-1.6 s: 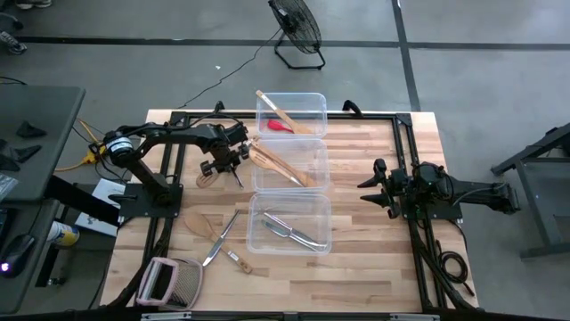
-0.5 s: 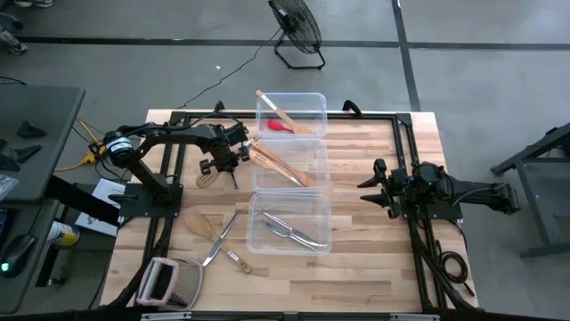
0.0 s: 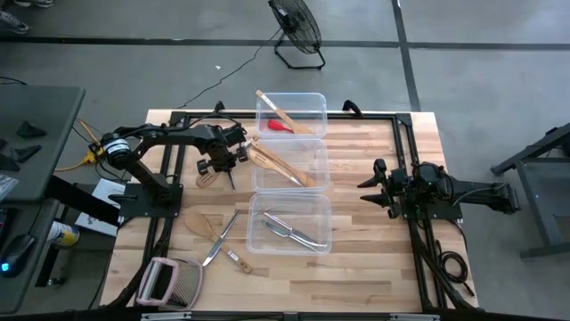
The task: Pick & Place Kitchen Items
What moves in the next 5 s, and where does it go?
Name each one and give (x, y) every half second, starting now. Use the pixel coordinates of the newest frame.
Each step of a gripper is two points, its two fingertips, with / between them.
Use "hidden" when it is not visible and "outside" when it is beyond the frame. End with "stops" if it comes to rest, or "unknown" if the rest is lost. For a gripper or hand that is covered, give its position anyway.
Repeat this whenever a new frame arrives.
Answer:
silver table knife: (227, 160) (227, 157) (226, 153) (226, 145) (224, 137) (222, 135) (220, 135) (225, 142) (230, 150) (235, 158) (254, 176)
robot's left gripper: (224, 173)/(226, 172) (226, 169)/(228, 168) (227, 163)/(229, 162) (226, 153)/(228, 152) (225, 143)/(227, 143) (221, 138)/(223, 139) (221, 141)/(222, 142) (225, 153)/(225, 154) (227, 154)/(227, 156) (236, 164)/(236, 166) (250, 179)/(250, 181)

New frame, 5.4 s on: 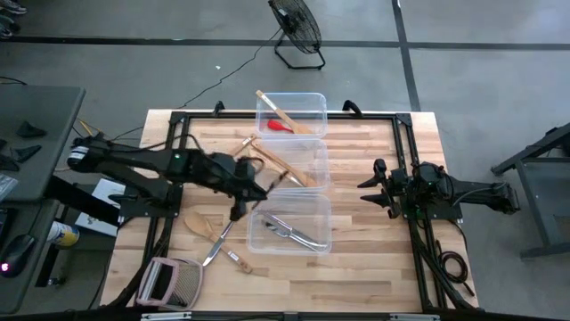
silver table knife: (270, 190) (279, 204) (282, 215) (284, 222) (286, 227) (286, 227) (286, 228) (286, 232) stops
robot's left gripper: (268, 193)/(268, 196) (275, 207)/(275, 210) (276, 211)/(275, 213) (278, 216)/(277, 218) (283, 217)/(281, 219) (283, 217)/(281, 219) (283, 217)/(280, 219) (284, 214)/(280, 220) (280, 200)/(277, 208) (255, 192)/(257, 200) (239, 188)/(244, 195)

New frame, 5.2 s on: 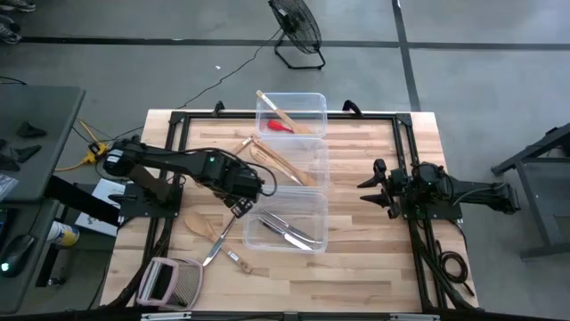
robot's left gripper: (228, 188)/(233, 194) (216, 194)/(221, 200) (218, 212)/(224, 218) (217, 222)/(226, 231) (220, 224)/(229, 233) (221, 225)/(230, 234) (222, 227)/(230, 236) (221, 227)/(229, 236) (221, 228)/(228, 235) (221, 229)/(224, 233) (221, 231)/(223, 232)

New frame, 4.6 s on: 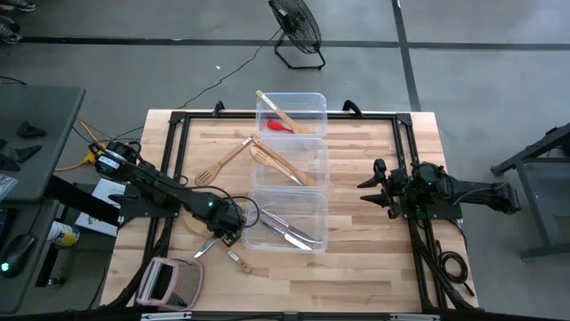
silver table knife: (218, 236) (217, 235) (215, 234) (214, 229) (212, 219) (216, 203) (223, 185) (239, 187) (259, 200) (272, 209) (278, 216)
robot's left gripper: (221, 230)/(223, 233) (221, 231)/(222, 232) (220, 230)/(221, 231) (219, 224)/(220, 225) (217, 215)/(218, 216) (219, 199)/(220, 201) (226, 179)/(227, 181) (249, 178)/(250, 181) (271, 199)/(271, 202) (280, 211)/(279, 214) (284, 216)/(283, 219)

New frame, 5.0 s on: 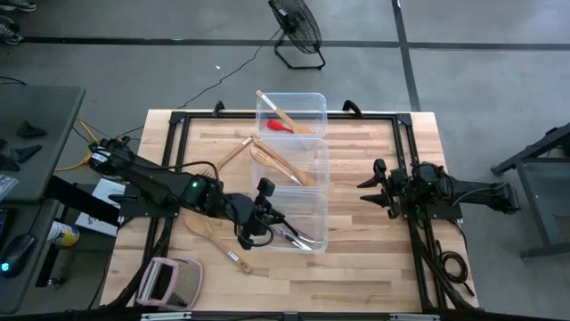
silver table knife: (278, 216) (285, 222) (287, 225) (285, 227) stops
robot's left gripper: (284, 216)/(283, 219) (284, 212)/(283, 215) (290, 221)/(288, 223) (286, 218)/(285, 220) (287, 216)/(285, 219) (287, 216)/(285, 219) (291, 214)/(286, 221) (296, 208)/(291, 217) (296, 199)/(292, 209) (286, 191)/(283, 202) (257, 184)/(255, 196)

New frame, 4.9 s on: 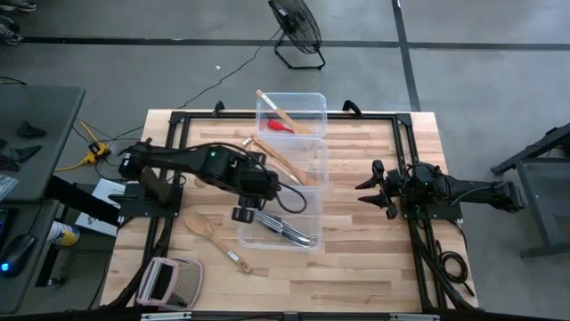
robot's left gripper: (262, 184)/(260, 195) (241, 190)/(238, 202) (225, 208)/(220, 218) (222, 222)/(212, 236) (220, 233)/(209, 245) (224, 233)/(213, 245) (223, 233)/(212, 245) (222, 235)/(212, 245) (220, 237)/(214, 244) stops

